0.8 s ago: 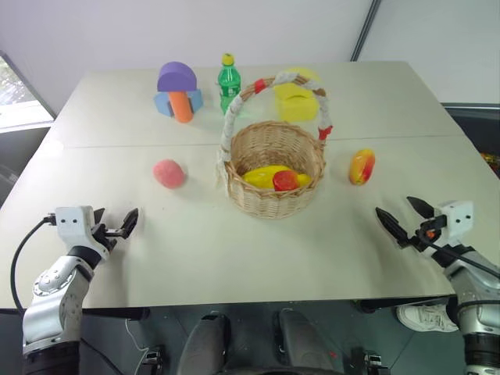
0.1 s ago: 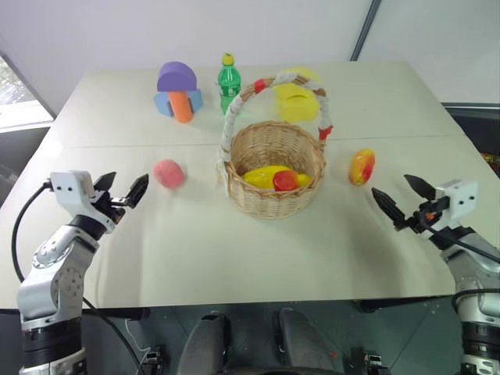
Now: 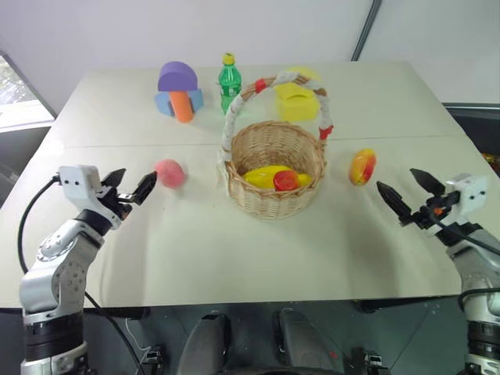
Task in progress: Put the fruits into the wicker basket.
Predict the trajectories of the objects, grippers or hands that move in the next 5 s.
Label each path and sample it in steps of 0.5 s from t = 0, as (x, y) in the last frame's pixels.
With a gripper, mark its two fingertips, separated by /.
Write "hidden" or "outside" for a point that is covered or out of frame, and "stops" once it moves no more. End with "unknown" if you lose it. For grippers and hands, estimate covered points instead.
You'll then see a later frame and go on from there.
pink peach: (169, 173) (169, 173) (170, 173) (214, 162) (264, 146) (272, 150) (279, 154) stops
yellow-red mango: (362, 166) (362, 166) (362, 166) (362, 166) (362, 166) (363, 166) (364, 165) (359, 168) (324, 162) (282, 153) (275, 163)
small red-orange mango: (286, 181) (286, 181) (286, 181) (289, 182) (289, 180) (286, 181) (282, 182) (279, 182) stops
left gripper: (126, 168)/(156, 171) (152, 157)/(182, 162) (158, 163)/(180, 166) (204, 149)/(226, 158) (253, 130)/(277, 145) (247, 150)/(270, 174) (242, 166)/(264, 196) (225, 166)/(247, 194) (202, 169)/(225, 194) (208, 171)/(230, 196) (214, 168)/(236, 194)
right gripper: (377, 181)/(409, 169) (309, 190)/(331, 151) (293, 197)/(313, 157) (304, 195)/(323, 157) (314, 188)/(337, 153) (334, 173)/(358, 155) (352, 162)/(375, 158) (349, 173)/(371, 162) (311, 172)/(336, 154) (274, 176)/(295, 146) (296, 171)/(321, 145)

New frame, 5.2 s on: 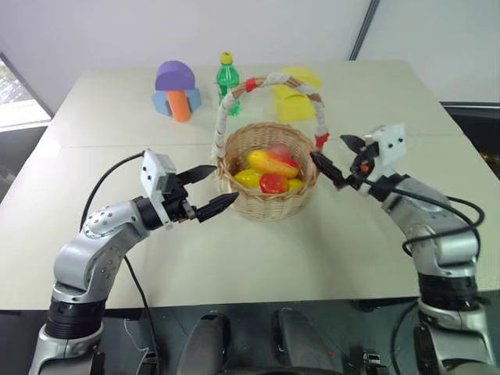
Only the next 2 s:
pink peach: (279, 156) (284, 153) (378, 134) (423, 148) (423, 148)
yellow-red mango: (273, 163) (278, 155) (367, 132) (408, 143) (407, 143)
wicker basket with handle: (269, 160) (276, 148) (369, 123) (408, 136) (407, 136)
yellow banana: (266, 180) (266, 168) (350, 138) (391, 145) (390, 145)
small red-orange mango: (273, 184) (267, 166) (350, 143) (388, 150) (387, 151)
left gripper: (217, 166)/(239, 193) (216, 170)/(238, 196) (222, 168)/(244, 193) (213, 170)/(235, 192) (193, 171)/(216, 188)
right gripper: (310, 152)/(340, 136) (318, 142)/(329, 139) (411, 128)/(422, 127) (442, 149)/(464, 146) (440, 160)/(478, 150)

